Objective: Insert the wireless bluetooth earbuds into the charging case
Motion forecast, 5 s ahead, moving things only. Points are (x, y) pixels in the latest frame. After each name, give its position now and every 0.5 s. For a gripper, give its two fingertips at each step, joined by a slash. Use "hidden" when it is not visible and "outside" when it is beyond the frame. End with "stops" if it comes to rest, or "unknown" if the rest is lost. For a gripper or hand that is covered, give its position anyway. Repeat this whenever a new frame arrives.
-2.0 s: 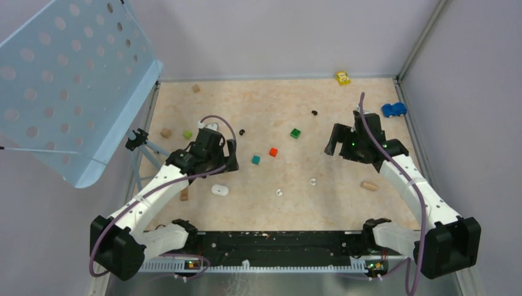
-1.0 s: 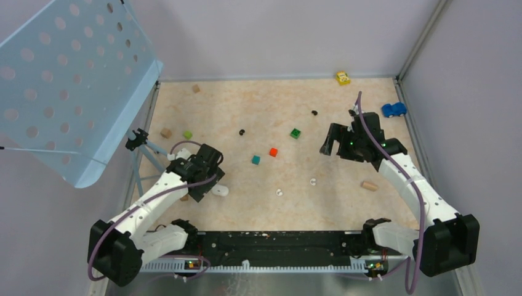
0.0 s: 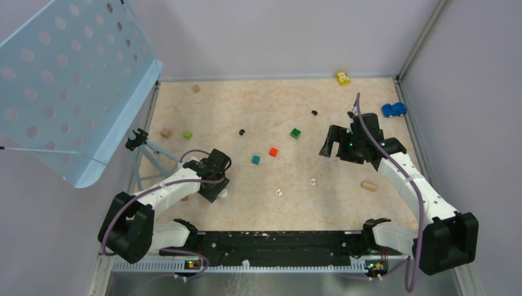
white charging case: (219, 191) (236, 184) (244, 182) (246, 182) (254, 179) (270, 173) (284, 168) (289, 168) (288, 168) (284, 169) (290, 175)
robot's left gripper: (215, 197)/(223, 187) (236, 185)/(246, 178) (237, 180)/(255, 173) (236, 183)/(250, 179) (249, 180)/(258, 178) (272, 171)/(279, 171) (284, 167)/(291, 168) (289, 165)/(295, 166) (287, 165)/(293, 167) (283, 164)/(294, 167) (275, 162)/(290, 169)
robot's right gripper: (321, 153)/(343, 157) (319, 149)/(339, 154) (312, 149)/(332, 155) (312, 149)/(332, 155) (313, 149)/(332, 155) (304, 147)/(321, 154) (297, 149)/(306, 158) (289, 154)/(297, 165) (286, 157)/(290, 163) (285, 160)/(287, 164) (289, 169)/(292, 172)

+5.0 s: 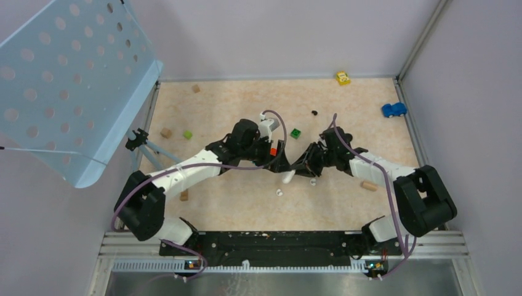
white charging case: (290, 175) hidden hidden hidden hidden (282, 159) (294, 152) (298, 147) (298, 145) (296, 147) (291, 152)
robot's left gripper: (276, 162)/(291, 169) (281, 166)/(294, 186) (278, 166)/(290, 181) (279, 168)/(286, 176) (285, 172)/(288, 176) (279, 164)/(282, 166) (289, 157)/(291, 157) (294, 150)/(295, 149) (295, 149)/(296, 148) (293, 151)/(297, 146) (281, 152)/(289, 151)
robot's right gripper: (289, 169)/(292, 172) (290, 166)/(293, 170) (290, 165)/(292, 169) (289, 164)/(292, 168) (286, 157)/(296, 173) (299, 147)/(309, 161) (303, 148)/(310, 155) (303, 141)/(305, 145) (301, 141)/(301, 142) (297, 140)/(297, 141) (292, 148)/(293, 148)

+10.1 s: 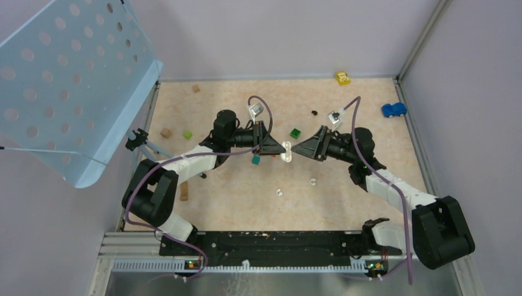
robot's left gripper: (284, 151)/(285, 150) (285, 150)/(286, 149) (282, 151)/(287, 146) (271, 144)/(279, 146) (279, 146)/(285, 145) (284, 151)/(287, 149) (286, 146)/(288, 145) (286, 146)/(288, 145) (291, 143)/(299, 144) (289, 146)/(296, 148) (280, 144)/(288, 146)

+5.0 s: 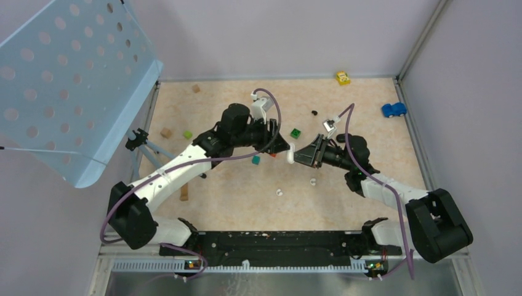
white charging case: (290, 154) (291, 153) (290, 152) (289, 152) (289, 151) (289, 151) (289, 151) (289, 151) (288, 152) (281, 153) (265, 154)
robot's left gripper: (281, 144)/(289, 146) (281, 148)/(295, 153) (280, 148)/(293, 151) (267, 142)/(280, 144) (268, 149)/(281, 150) (279, 150)/(289, 149) (282, 151)/(288, 150) (283, 151)/(288, 150) (285, 151)/(287, 150) (277, 152)/(280, 151) (261, 153)/(264, 153)
robot's right gripper: (289, 156)/(290, 157) (289, 155)/(290, 156) (289, 156)/(290, 157) (289, 154)/(290, 155) (289, 154)/(289, 155) (289, 154)/(289, 155) (289, 154)/(289, 155) (289, 154)/(289, 155) (289, 155)/(289, 156) (289, 149)/(294, 152) (314, 168)/(320, 170)

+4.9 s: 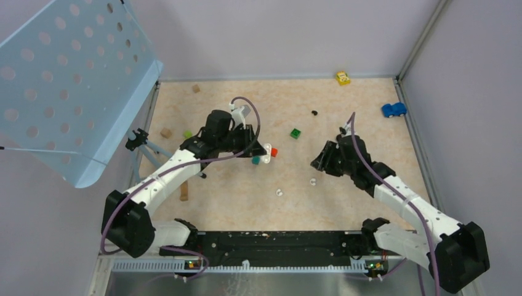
white earbud: (312, 182) (312, 182) hidden hidden hidden hidden (285, 152) (276, 155) (269, 152) stops
robot's right gripper: (312, 163)/(320, 165) (311, 179)/(314, 179) (308, 180)/(310, 180) (314, 178)/(317, 178) (319, 180)/(319, 180) (306, 161)/(306, 161) (289, 153)/(290, 152) (275, 151)/(276, 151) (269, 149)/(269, 149) stops

